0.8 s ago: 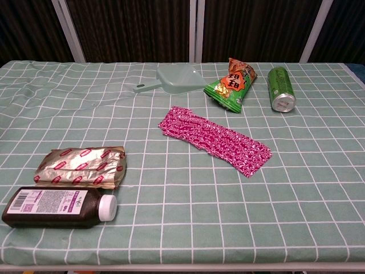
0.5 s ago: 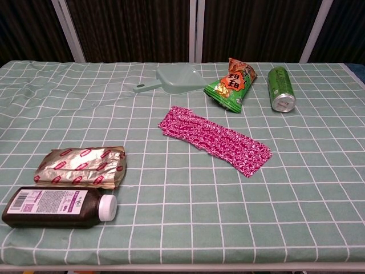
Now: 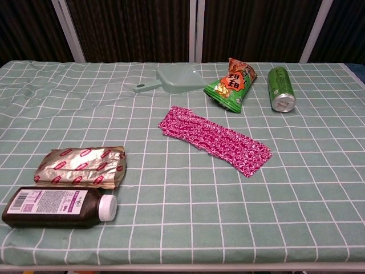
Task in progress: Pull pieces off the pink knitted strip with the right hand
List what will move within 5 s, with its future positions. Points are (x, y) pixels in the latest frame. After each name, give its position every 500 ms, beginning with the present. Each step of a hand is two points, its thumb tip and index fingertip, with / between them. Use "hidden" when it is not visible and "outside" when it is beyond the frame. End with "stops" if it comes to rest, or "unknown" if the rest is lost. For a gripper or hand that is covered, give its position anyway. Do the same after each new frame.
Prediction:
pink patterned card: (251, 159) (251, 159) (251, 159) (251, 159) (251, 159) (251, 159) (251, 159) (264, 156) (283, 154) (307, 153) (317, 153)
pink patterned card: (249, 156) (249, 156) (249, 156) (249, 156) (249, 156) (249, 156) (249, 156) (261, 155) stops
silver and black robot hand: outside outside (347, 121)/(298, 101) (305, 146)/(272, 138) (292, 154)/(267, 155) (286, 156)/(260, 154) (277, 162)/(251, 160) (289, 159)/(263, 158) (310, 159)/(283, 155) (335, 160)/(306, 155) (346, 158)/(317, 154)

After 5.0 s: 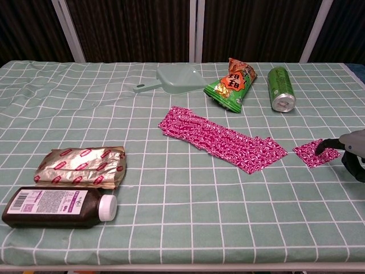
pink patterned card: (261, 155) (261, 155) (262, 156) (263, 159) (263, 161) (260, 162) (253, 178) (235, 188) (219, 194) (210, 194) (210, 194)
silver and black robot hand: (346, 158)/(317, 154) (312, 150)/(285, 146) (297, 153)/(271, 150) (296, 162)/(269, 160) (297, 159)/(270, 155) (295, 163)/(267, 159) (289, 176)/(261, 171) (272, 188)/(243, 183) (256, 193)/(227, 189) (250, 175)/(221, 170) (327, 91)/(298, 86)

